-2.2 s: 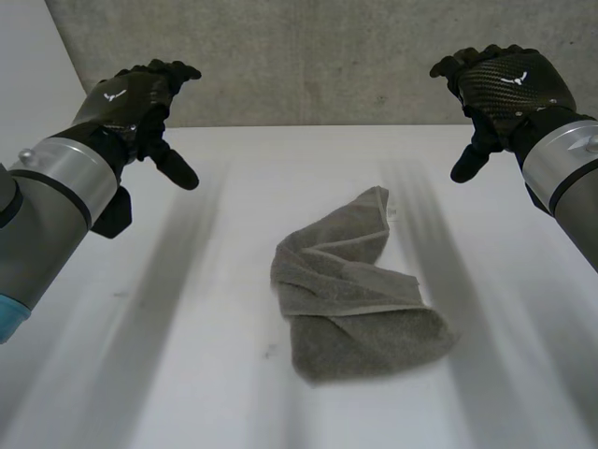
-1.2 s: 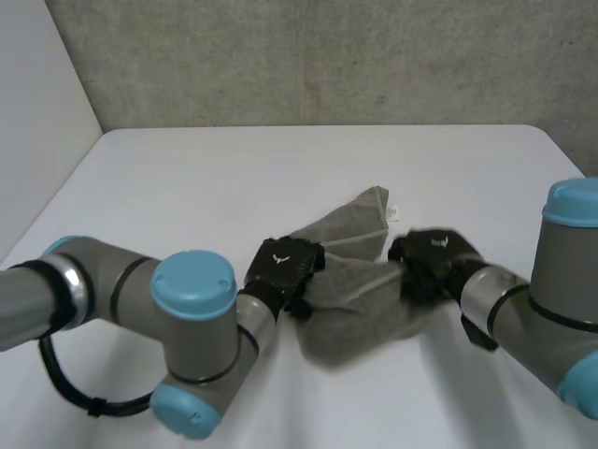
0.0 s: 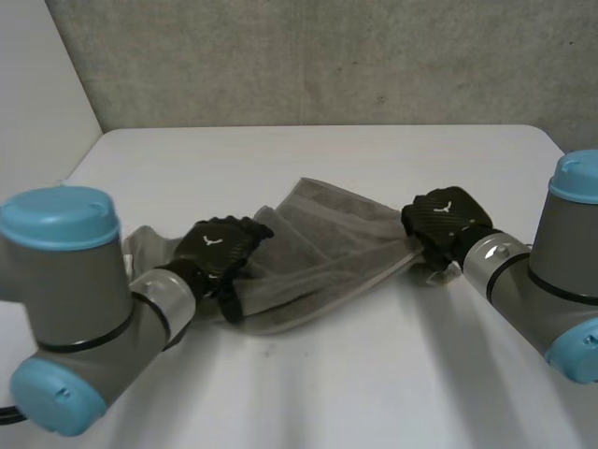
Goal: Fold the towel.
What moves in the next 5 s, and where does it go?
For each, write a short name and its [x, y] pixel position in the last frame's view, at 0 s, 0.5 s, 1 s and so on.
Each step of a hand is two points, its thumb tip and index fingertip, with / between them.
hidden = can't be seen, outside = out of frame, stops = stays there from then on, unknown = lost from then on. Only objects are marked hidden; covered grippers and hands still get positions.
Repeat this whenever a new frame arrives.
grey towel: [297, 259] [290, 262] [301, 229] [308, 230] [285, 250] [292, 253] [294, 250] [297, 247] [308, 195] [322, 206] [306, 102]
left robot hand: [235, 317]/[270, 234] [193, 342]/[219, 278] [187, 208]/[197, 185] [204, 213]/[218, 192] [181, 234]/[201, 210] [196, 224]/[217, 156] [224, 258]/[242, 210] [252, 291]/[267, 264] [187, 150]/[214, 101] [193, 138]/[212, 114] [150, 78]/[166, 61]
right robot hand: [432, 262]/[408, 232] [437, 263]/[417, 234] [437, 217]/[417, 187] [437, 227]/[415, 195] [446, 213]/[425, 185] [435, 238]/[415, 210] [436, 241]/[415, 212] [436, 245]/[415, 215] [500, 122]/[469, 89] [452, 122]/[431, 95] [491, 83]/[472, 61]

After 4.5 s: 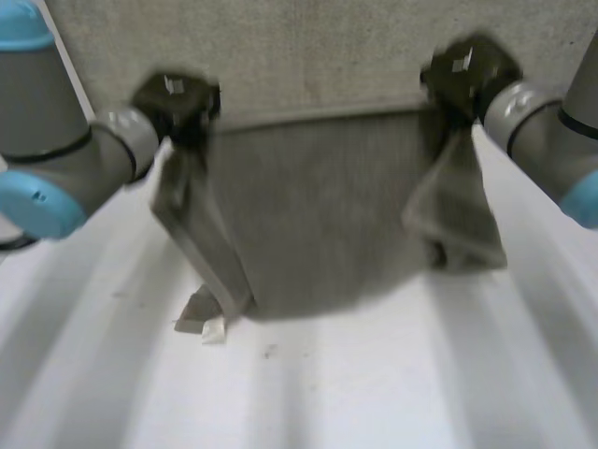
grey towel: [322, 206] [306, 102] [317, 206] [320, 232] [320, 234] [319, 234] [317, 233] stops
left robot hand: [193, 138]/[212, 114] [150, 78]/[166, 61] [164, 227]/[178, 202] [151, 252]/[165, 225] [151, 259]/[165, 230] [152, 261]/[166, 232] [152, 262]/[167, 233] [153, 263]/[168, 234] stops
right robot hand: [452, 122]/[431, 95] [491, 83]/[472, 61] [456, 256]/[442, 207] [450, 289]/[438, 254] [463, 308]/[441, 265] [456, 301]/[437, 268] [453, 288]/[437, 261] [449, 280]/[431, 253] [444, 287]/[425, 257] [442, 283]/[423, 254] [443, 262]/[426, 239]

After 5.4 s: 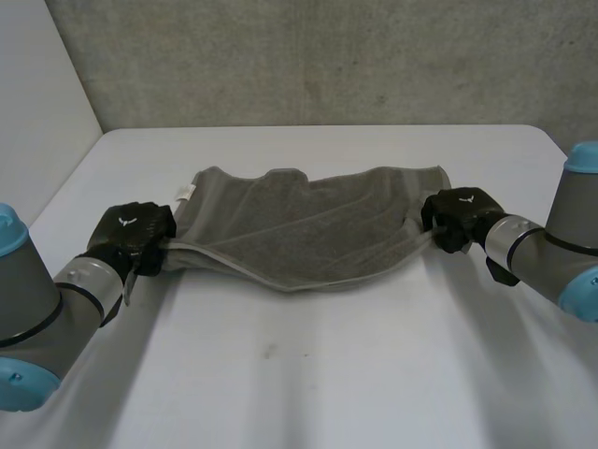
grey towel: [313, 228] [326, 238] [337, 246] [343, 248] [349, 251] [353, 253] [354, 251] stops
left robot hand: [154, 268]/[170, 239] [159, 298]/[178, 254] [160, 321]/[182, 268] [148, 319]/[170, 274] [135, 317]/[158, 280] [132, 312]/[155, 280] [163, 288]/[186, 257] [195, 265]/[217, 234] [213, 251]/[233, 224] [212, 253]/[229, 233] [214, 253]/[225, 240]
right robot hand: [445, 246]/[428, 227] [505, 274]/[482, 251] [556, 295]/[528, 270] [570, 294]/[544, 271] [585, 293]/[559, 272] [589, 286]/[566, 266] [556, 256]/[536, 237] [523, 226]/[506, 208] [502, 211]/[487, 193] [502, 216]/[487, 198] [501, 220]/[486, 202]

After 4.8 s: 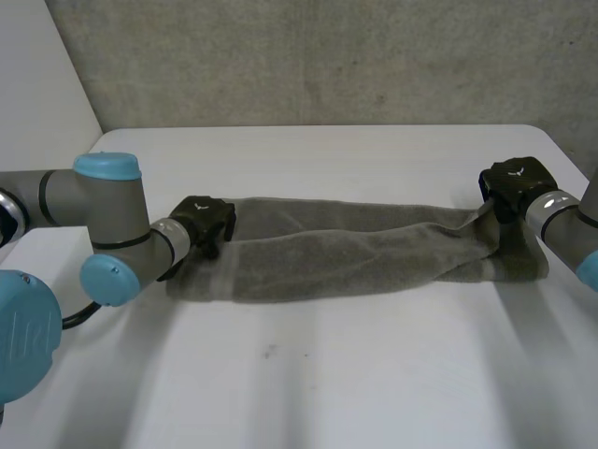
grey towel: [355, 247] [356, 239] [356, 235] [356, 236] [356, 236] [387, 241] [391, 242] [362, 246] [347, 249] [334, 247] [321, 244]
left robot hand: [213, 254]/[228, 238] [208, 220]/[220, 207] [209, 200]/[226, 160] [207, 222]/[230, 150] [196, 262]/[221, 179] [195, 276]/[218, 191] [192, 275]/[214, 190] [191, 272]/[213, 187] [191, 269]/[213, 182] [191, 264]/[212, 176] [191, 260]/[211, 170]
right robot hand: [502, 218]/[487, 199] [504, 201]/[491, 182] [511, 193]/[498, 148] [523, 229]/[506, 160] [540, 271]/[519, 221] [573, 255]/[565, 232] [451, 220]/[435, 192] [360, 226]/[324, 171] [351, 246]/[312, 184] [329, 252]/[293, 204] [306, 257]/[275, 225]

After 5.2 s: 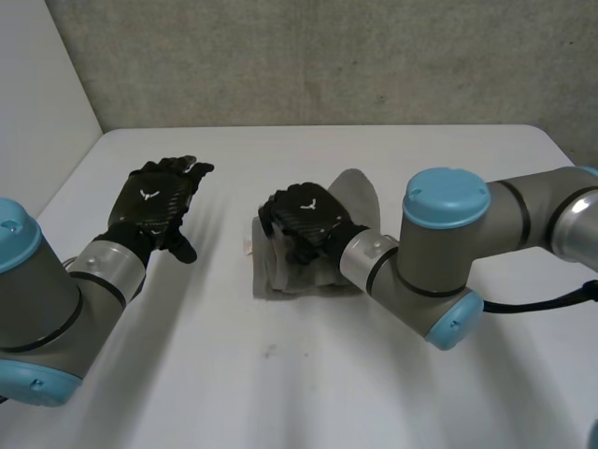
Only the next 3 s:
grey towel: [316, 243] [316, 245] [311, 247] [289, 250] [291, 252] stops
left robot hand: [191, 258]/[211, 167] [191, 262]/[212, 172] [191, 266]/[212, 176] [186, 269]/[206, 180] [236, 274]/[250, 197] [258, 259]/[270, 183] [248, 233]/[260, 148]
right robot hand: [297, 259]/[268, 233] [317, 250]/[294, 219] [322, 251]/[302, 217] [266, 290]/[241, 265] [309, 277]/[291, 224] [338, 238]/[322, 163] [343, 192]/[322, 108]

